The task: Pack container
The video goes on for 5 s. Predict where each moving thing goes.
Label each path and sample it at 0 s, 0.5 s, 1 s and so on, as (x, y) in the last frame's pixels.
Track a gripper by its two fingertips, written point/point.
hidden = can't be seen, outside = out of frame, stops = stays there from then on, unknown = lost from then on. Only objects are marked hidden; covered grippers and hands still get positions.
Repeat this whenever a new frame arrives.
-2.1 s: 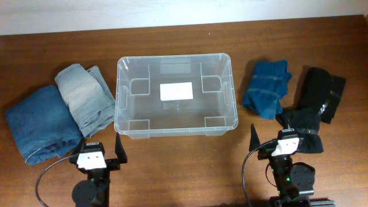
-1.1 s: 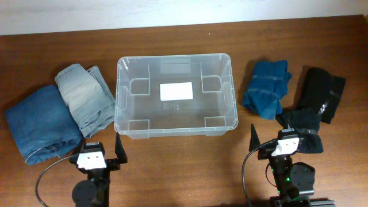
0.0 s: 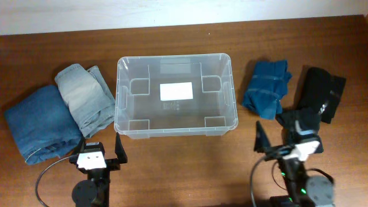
blue taped cloth bundle: (267, 89) (267, 89) (267, 89) (267, 89) (267, 89) (266, 88) (265, 88) (265, 88) (270, 84) (274, 69) (224, 79)
robot's right gripper: (259, 121)/(291, 115) (285, 90)/(324, 91) (280, 57)/(315, 61) (288, 67)/(315, 76) (284, 75)/(308, 84) (272, 86)/(293, 93) (267, 90)/(283, 96) (269, 91)/(276, 94) (274, 92)/(274, 92) (289, 64)/(290, 64) (215, 69)/(216, 69)

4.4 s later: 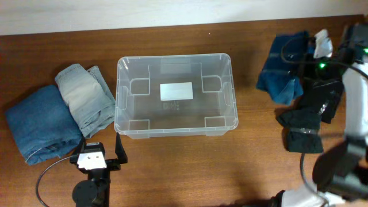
blue taped cloth bundle: (283, 67) (234, 77) (185, 86) (146, 94) (150, 97) (151, 100) stops
robot's right gripper: (291, 68)/(292, 69) (229, 69)/(230, 69) (168, 81)/(168, 80) (152, 95)/(153, 95) (155, 99)/(156, 98) (156, 103)/(156, 102) (148, 105)/(160, 103) (144, 108)/(165, 104) (155, 92)/(176, 88) (218, 72)/(245, 72) (310, 79)/(337, 95)

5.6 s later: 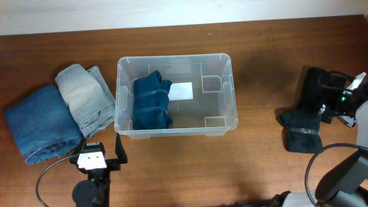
long black taped cloth bundle: (321, 94) (321, 94) (321, 94) (322, 94) (324, 94) (330, 95) (334, 100) (334, 100) (334, 100) (334, 100) (336, 96)
robot's right gripper: (317, 95)/(340, 113) (337, 88)/(356, 107) (324, 89)/(340, 106) (322, 94)/(331, 105) (329, 95)/(332, 98) (341, 72)/(344, 75) (354, 85)/(359, 88) (355, 98)/outside (341, 95)/(354, 111) (342, 99)/(347, 106) (346, 97)/(346, 97)

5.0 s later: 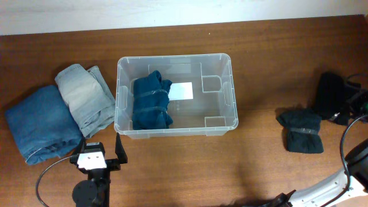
long black taped cloth bundle: (335, 98) (331, 70) (266, 61) (200, 83) (187, 96) (184, 97) (183, 100) (186, 102) stops
robot's right gripper: (345, 98)/(345, 98) (345, 60)/(345, 60) (270, 55)/(270, 55) (203, 74)/(203, 74) (192, 83)/(192, 83) (187, 87)/(187, 87) (187, 90)/(187, 90) (179, 89)/(196, 97) (185, 104)/(209, 100) (205, 103)/(205, 103) (208, 105)/(208, 105)

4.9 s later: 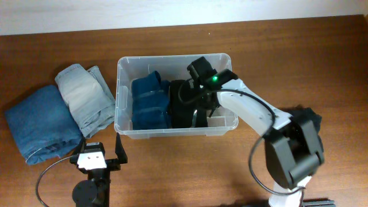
small dark taped cloth bundle: (302, 131) (302, 131) (302, 131) (302, 131) (302, 131) (302, 131) (302, 131) (301, 131) (298, 129) (296, 126) (294, 125)
robot's right gripper: (208, 103)/(208, 103) (197, 107)/(197, 107) (191, 106)/(191, 106) (197, 96)/(198, 96) (234, 85)/(234, 85) (316, 101)/(316, 101) (348, 142)/(350, 144) (322, 151)/(322, 152) (304, 145)/(304, 145) (313, 143)/(314, 145) (313, 117)/(329, 139)

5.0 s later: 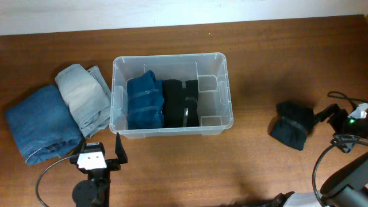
small dark taped cloth bundle: (294, 125) (294, 125) (294, 125) (293, 126) (285, 121) (249, 95) (218, 76) (207, 87) (203, 93) (204, 95) (205, 97)
robot's right gripper: (313, 117)/(329, 139) (296, 116)/(313, 135) (292, 119)/(308, 138) (294, 125)/(299, 131) (298, 122)/(299, 124) (277, 72)/(280, 72) (213, 80)/(216, 79) (205, 89)/(206, 89) (204, 93)/(204, 93) stops

